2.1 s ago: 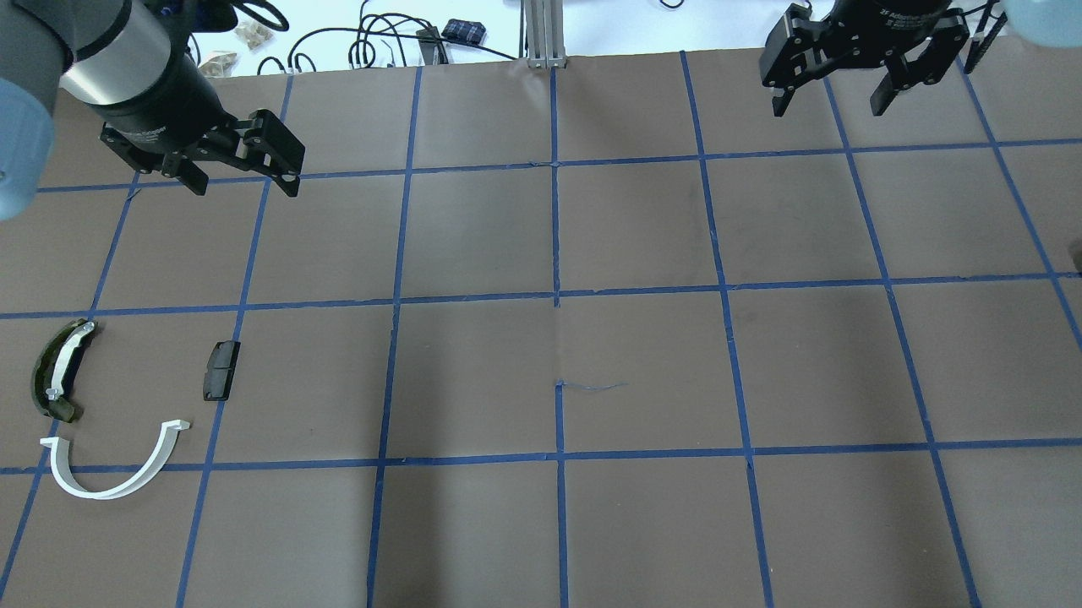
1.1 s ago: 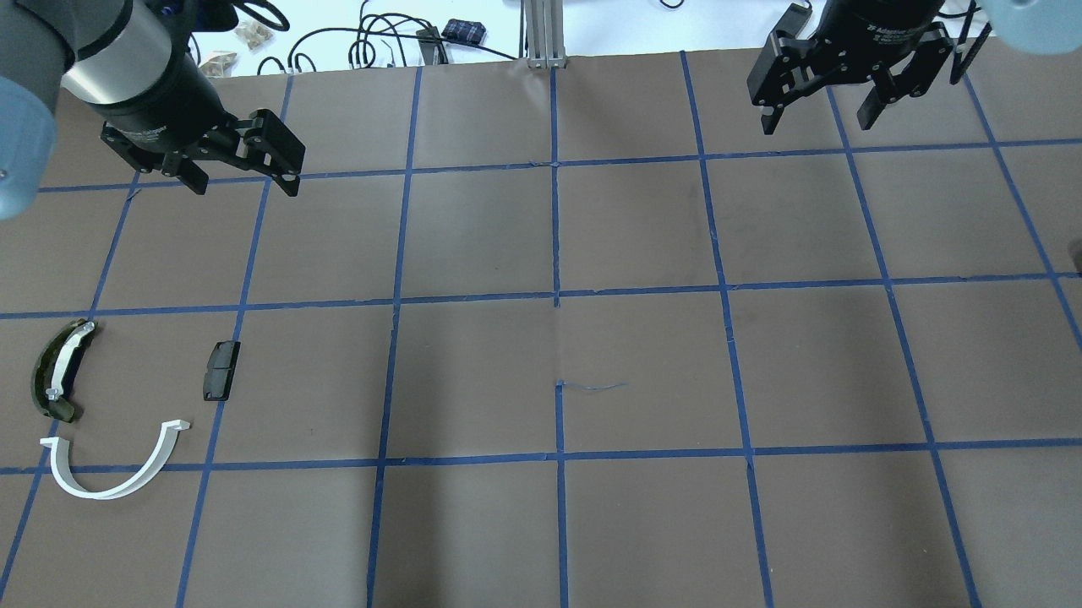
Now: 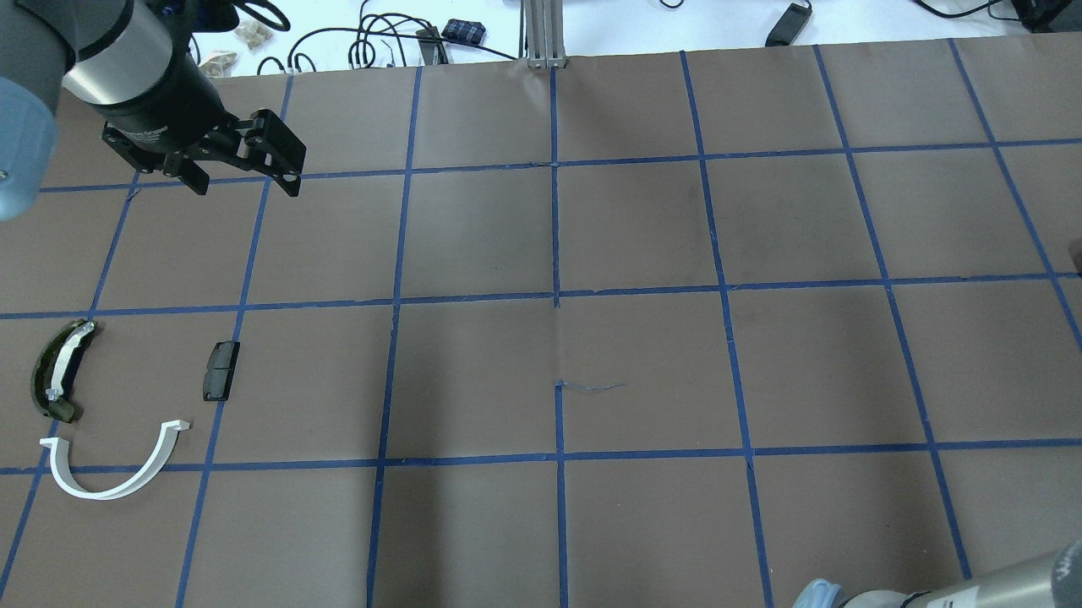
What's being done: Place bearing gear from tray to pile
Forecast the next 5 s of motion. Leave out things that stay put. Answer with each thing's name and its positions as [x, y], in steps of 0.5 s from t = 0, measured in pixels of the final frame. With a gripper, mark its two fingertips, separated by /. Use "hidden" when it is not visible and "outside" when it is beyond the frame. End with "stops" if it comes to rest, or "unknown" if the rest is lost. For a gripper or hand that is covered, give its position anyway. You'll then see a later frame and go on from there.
small black bearing gear: hidden hidden hidden hidden hidden hidden hidden [1041, 191] [903, 173] [736, 231] [569, 307]
robot's right gripper: outside outside outside outside outside outside outside [1078, 200]/outside [875, 175]/[881, 169] [671, 241]/[680, 237] [555, 316]/[564, 315]

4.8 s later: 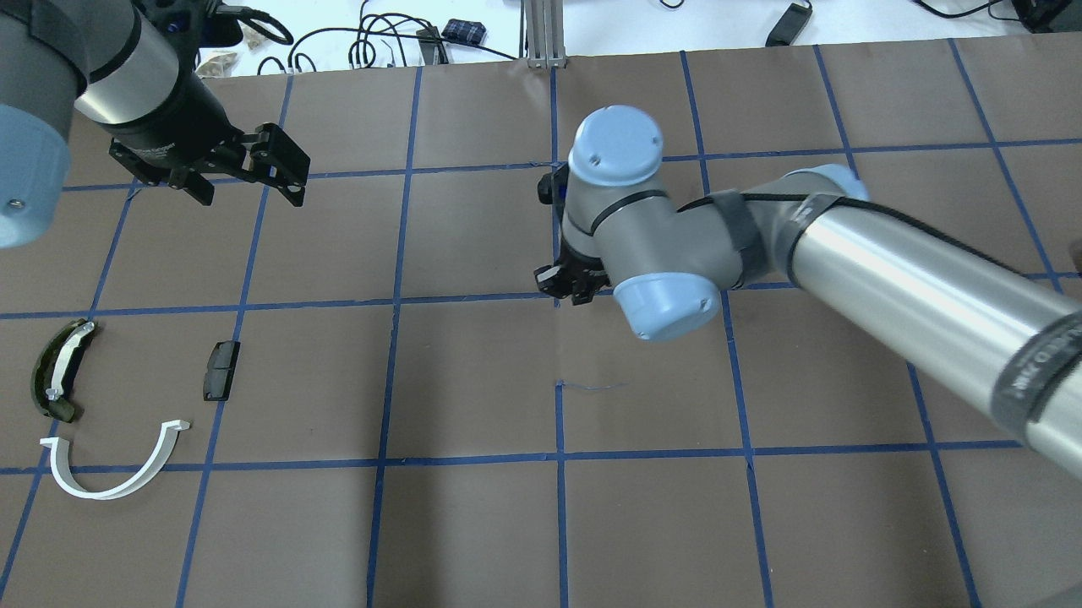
small black bearing gear: [578, 299] [555, 320] [546, 328] [546, 328] [546, 328] [546, 328] [546, 328] [547, 326] [467, 287] [367, 296] [265, 321]
robot's left gripper: [217, 196]/[300, 197] [217, 199]/[299, 200] [228, 208]/[308, 207] [366, 207]/[438, 202] [476, 261]/[538, 266] [499, 300]/[557, 304] [516, 321]/[570, 325] [546, 326]/[555, 327] [491, 291]/[499, 291] [291, 265]/[300, 266] [138, 313]/[147, 315]
robot's right gripper: [585, 293]/[594, 291] [546, 321]/[557, 319] [614, 270]/[668, 254] [810, 229]/[867, 201] [1027, 260]/[1079, 226] outside outside outside outside outside [889, 211]/[903, 203]

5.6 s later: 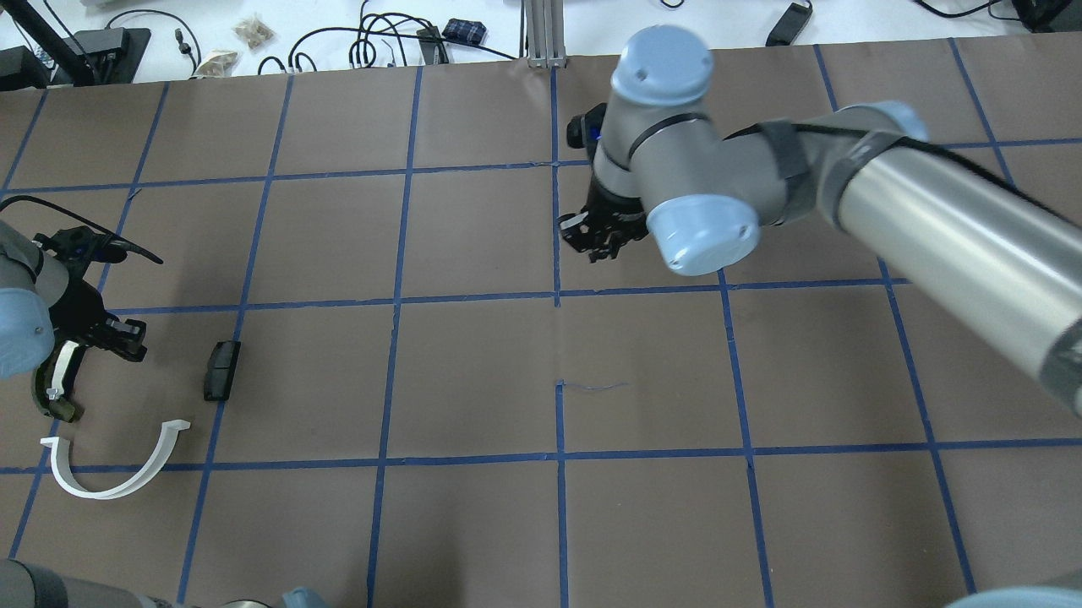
small black bearing gear: [602, 255] [550, 294] [516, 319] [516, 319] [516, 319] [516, 319] [516, 319] [494, 305] [468, 289] [354, 271] [202, 300]
robot's left gripper: [134, 352]/[143, 353] [136, 338]/[156, 340] [146, 264]/[194, 268] [301, 227]/[355, 225] [418, 262]/[470, 257] [475, 313]/[527, 309] [491, 319]/[540, 317] [503, 321]/[522, 320] [463, 289]/[478, 290] [319, 260]/[335, 263] [188, 300]/[202, 304]
robot's right gripper: [596, 256]/[612, 253] [515, 315]/[530, 313] [506, 292]/[544, 286] [543, 193]/[611, 186] [679, 151]/[765, 143] [717, 151]/[810, 142] [724, 162]/[817, 154] [727, 161]/[820, 154] [728, 162]/[821, 154] [727, 163]/[820, 156] [734, 147]/[829, 140]

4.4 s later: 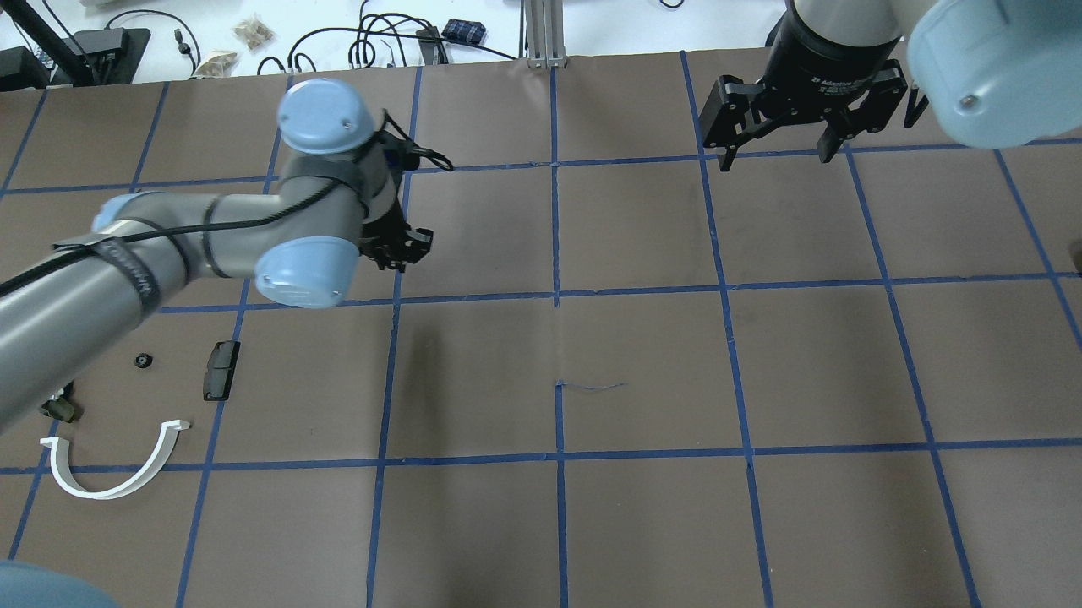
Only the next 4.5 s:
small black bearing gear: [390, 265] [223, 294] [177, 318] [166, 340] [169, 356] stops
robot's left gripper: [356, 261]/[371, 263] [207, 289]/[221, 294] [152, 317]/[165, 322] [161, 336]/[173, 340] [161, 352]/[174, 355] [148, 348]/[168, 354] [110, 300]/[165, 316] [190, 243]/[258, 248] [244, 179]/[327, 185] [238, 158]/[325, 164]

